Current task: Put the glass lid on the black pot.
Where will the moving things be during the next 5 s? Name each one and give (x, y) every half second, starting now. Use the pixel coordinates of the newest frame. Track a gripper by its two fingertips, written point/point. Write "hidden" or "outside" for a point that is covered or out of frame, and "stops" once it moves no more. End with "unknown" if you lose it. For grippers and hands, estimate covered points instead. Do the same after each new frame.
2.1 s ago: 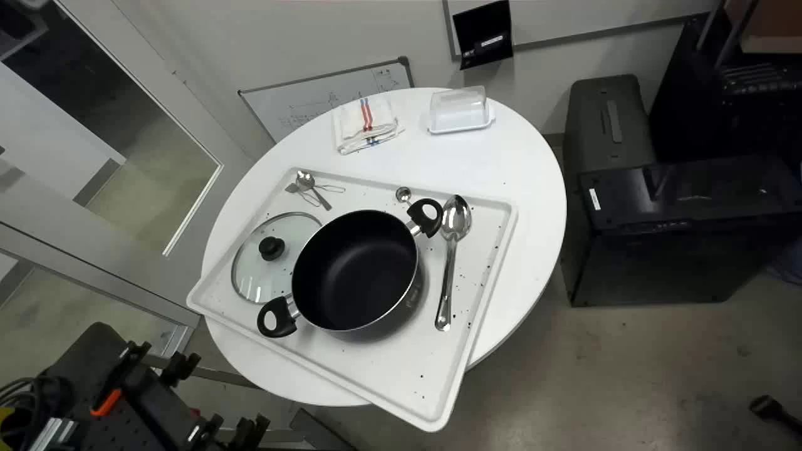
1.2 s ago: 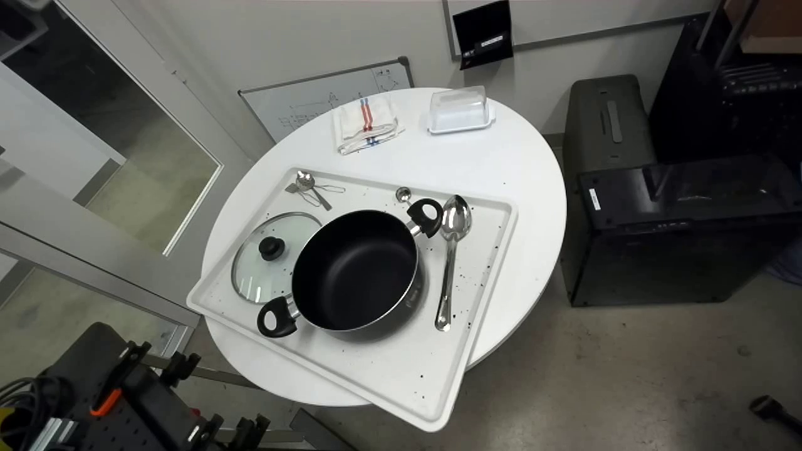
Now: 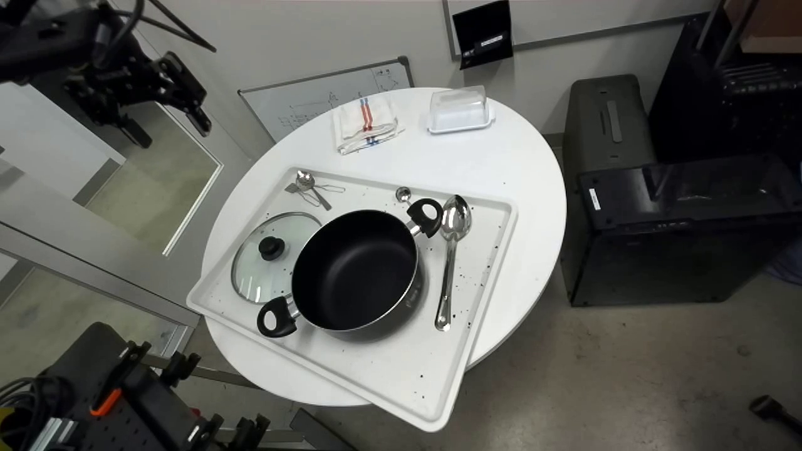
glass lid with black knob: (278, 257) (278, 257) (278, 257) (278, 257) (278, 257) (278, 257) (278, 257) (278, 257) (279, 256) (279, 254) (270, 242)
gripper: (210, 135)/(155, 146) (227, 171)/(177, 184) (249, 189)/(207, 208) (262, 206)/(224, 227) (274, 221)/(240, 244) (279, 227)/(248, 252) (282, 234)/(252, 259) (285, 236)/(257, 259) (282, 241)/(266, 254) (281, 240)/(265, 253) (270, 224)/(254, 237)

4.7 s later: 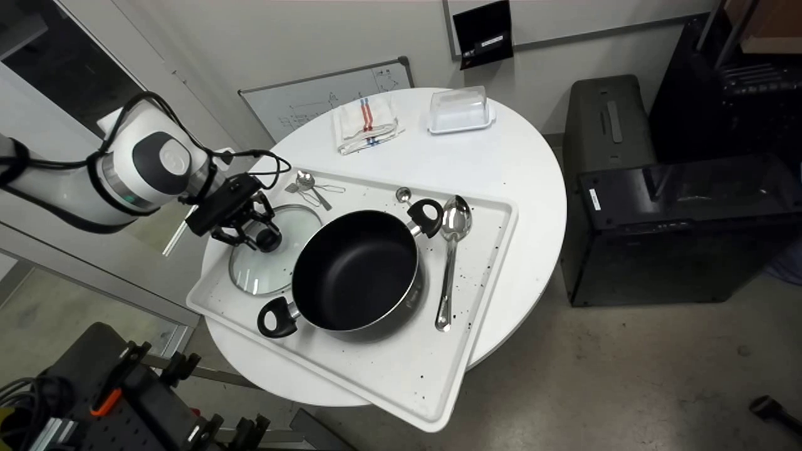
glass lid with black knob: (276, 249) (265, 235) (258, 225) (259, 222) (268, 225) (285, 235) (300, 247) (315, 260) (327, 268) (334, 269) (342, 266)
gripper: (277, 235)/(261, 248) (263, 216)/(247, 230) (260, 209)/(243, 223) (259, 202)/(240, 215) (269, 208)/(248, 220) (287, 221)/(265, 229) (303, 233)/(280, 238) (316, 249)/(293, 250) (329, 260)/(306, 257) (333, 264)/(312, 257) (342, 263)/(321, 255)

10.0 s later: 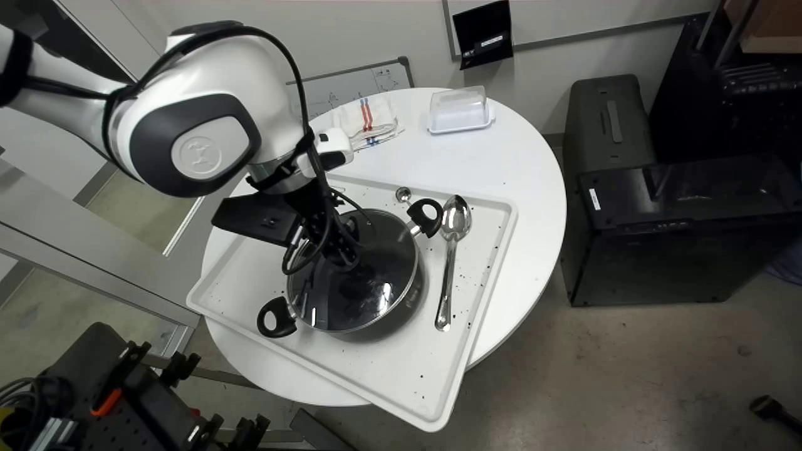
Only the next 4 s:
gripper: (353, 263)/(332, 258) (353, 263)/(333, 258) (353, 263)/(333, 258) (354, 263)/(333, 257) (355, 258)/(334, 253) (355, 256)/(334, 251) (355, 257)/(334, 252) (355, 259)/(334, 253) (357, 252)/(323, 242)

